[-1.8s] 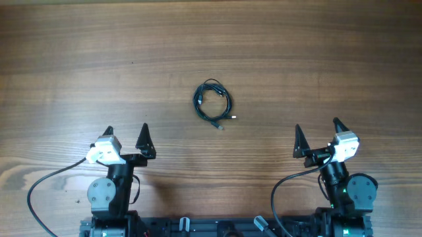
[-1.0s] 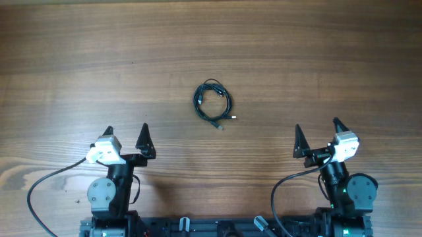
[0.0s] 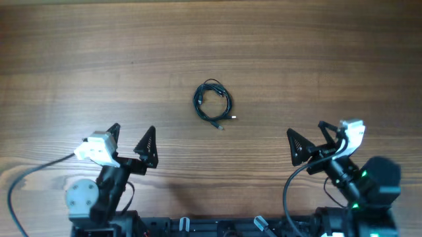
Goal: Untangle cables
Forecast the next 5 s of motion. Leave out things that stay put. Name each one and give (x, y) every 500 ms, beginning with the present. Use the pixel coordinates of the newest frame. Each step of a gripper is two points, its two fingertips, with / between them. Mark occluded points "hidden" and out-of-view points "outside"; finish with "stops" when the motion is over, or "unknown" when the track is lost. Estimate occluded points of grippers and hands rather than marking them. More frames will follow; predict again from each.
thin black cable: (212, 100) (212, 100) (212, 100) (212, 100) (212, 100) (212, 100) (212, 100) (211, 100) (206, 100) (195, 103) (199, 123)
thick black USB cable: (213, 104) (213, 104) (213, 104) (213, 104) (213, 104) (213, 104) (213, 104) (212, 103) (207, 103) (195, 105) (199, 123)
robot's left gripper: (119, 124)/(152, 126) (153, 129)/(176, 143) (146, 124)/(162, 117) (147, 134)/(166, 127) stops
robot's right gripper: (289, 131)/(319, 123) (278, 131)/(303, 131) (214, 140)/(236, 125) (207, 123)/(231, 117) (201, 87)/(213, 88) (188, 87)/(200, 91) (193, 88)/(206, 92) (196, 85)/(205, 89) (189, 92)/(190, 93) (192, 92)/(192, 92) (226, 121)/(234, 121)

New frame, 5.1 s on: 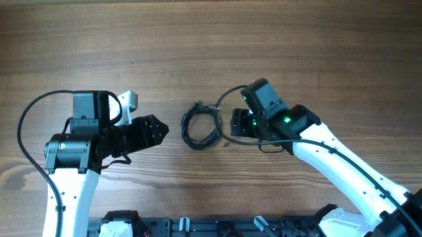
thin black cable: (201, 128) (201, 128) (203, 128) (206, 129) (206, 130) (206, 130) (206, 130) (213, 123) (225, 113) (240, 102) (254, 97)
thick black USB cable: (200, 127) (200, 127) (200, 127) (200, 127) (200, 127) (200, 127) (200, 127) (209, 119) (222, 110) (238, 102) (256, 97)
robot's left gripper: (146, 136)/(167, 129) (143, 125)/(165, 119) (142, 125)/(165, 118) (142, 127)/(163, 120) (183, 134)/(200, 132) (178, 129)/(194, 123) (183, 131)/(199, 126) (195, 133)/(195, 133) (207, 87)/(208, 87) (225, 94)/(225, 94) (226, 97)/(226, 97)
robot's right gripper: (233, 122)/(259, 126) (208, 156)/(235, 147) (196, 155)/(212, 141) (204, 132)/(230, 119) (261, 106)/(299, 100) (270, 122)/(308, 116) (271, 126)/(310, 120) (271, 126)/(310, 120) (256, 139)/(278, 128) (246, 100)/(270, 87) (281, 89)/(281, 88)

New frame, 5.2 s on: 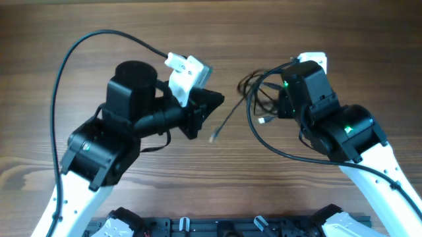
thin black cable: (260, 96) (223, 97) (229, 117) (224, 151) (223, 158) (223, 158) (223, 158) (224, 155) (212, 127) (196, 91) (226, 129)
thick black USB cable: (264, 96) (218, 97) (227, 118) (218, 142) (216, 146) (216, 146) (216, 146) (217, 143) (208, 118) (197, 88) (221, 128)
robot's left gripper: (222, 98)/(223, 98) (213, 98)/(227, 110) (210, 94)/(234, 113) (199, 96)/(221, 108) (112, 121)/(144, 111) (114, 130)/(148, 120) stops
robot's right gripper: (296, 89)/(297, 89) (240, 88)/(241, 87) (223, 107)/(239, 88) (237, 124)/(267, 109) (216, 124)/(245, 125) (217, 148)/(247, 147) (211, 173)/(225, 149) (202, 134)/(226, 122) (209, 130)/(217, 130) (197, 106)/(198, 105) (219, 107)/(219, 106)

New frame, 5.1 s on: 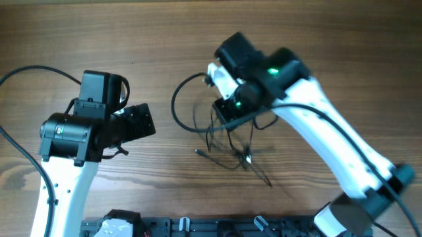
thin black cable: (235, 140) (238, 157) (240, 165) (240, 165) (234, 166) (236, 136) (248, 66) (213, 99) (206, 109) (205, 109) (214, 100)
thick black USB cable: (228, 140) (226, 156) (226, 162) (226, 162) (230, 164) (240, 134) (244, 65) (202, 101) (194, 111) (194, 111) (199, 108)
robot's left gripper: (115, 130)/(149, 120) (115, 130)/(149, 120) (143, 128)/(174, 132) (196, 139)/(217, 154) (240, 142)/(252, 167) (239, 139)/(239, 139) (243, 17)/(243, 17) (207, 48)/(232, 70) (175, 49)/(192, 53) (116, 87)/(154, 79) (119, 96)/(156, 87)
robot's right gripper: (222, 122)/(225, 120) (210, 74)/(225, 67) (243, 128)/(280, 123) (302, 116)/(350, 112) (319, 139)/(368, 132) (317, 142)/(366, 133) (294, 140)/(338, 131) (284, 139)/(326, 128) (253, 132)/(289, 119) (200, 110)/(222, 92) (203, 102)/(204, 102)

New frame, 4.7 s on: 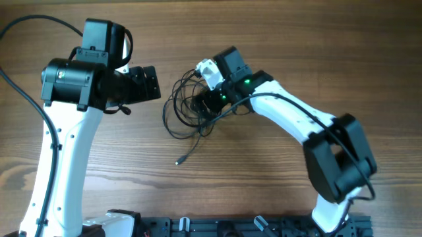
thin black cable: (204, 109) (220, 94) (240, 89) (242, 86) (280, 92) (316, 128) (351, 163) (367, 172) (353, 142) (339, 111) (322, 100)
thick black USB cable: (194, 111) (202, 106) (214, 104) (213, 112) (218, 109) (225, 112) (233, 114) (238, 116) stops
robot's left gripper: (118, 95)/(155, 87) (120, 96)/(157, 88) (147, 105)/(178, 103) (184, 118)/(204, 128) (215, 126)/(230, 145) (225, 123)/(240, 141) (223, 124)/(240, 139) (222, 127)/(239, 141) (220, 130)/(237, 144) stops
robot's right gripper: (192, 106)/(212, 89) (212, 96)/(213, 96) (258, 60)/(258, 60) (255, 62)/(255, 62) (304, 96)/(304, 95) outside outside outside outside (375, 24)/(375, 24) (356, 86)/(357, 86)

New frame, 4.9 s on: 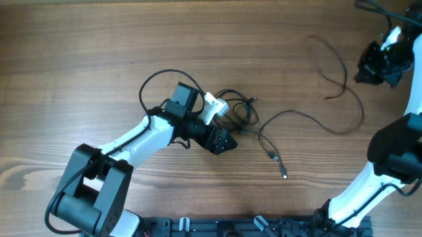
thin black cable: (322, 100) (320, 99) (318, 97) (318, 97) (315, 95) (315, 93) (353, 86) hidden (412, 122) (408, 122) (407, 122)
robot's right gripper: (355, 80)/(357, 81) (345, 108)/(353, 114) (343, 87)/(371, 103) (338, 82)/(366, 96) (341, 92)/(352, 97) (344, 95)/(344, 95) (411, 46)/(412, 46) outside outside outside (355, 108)/(375, 134)

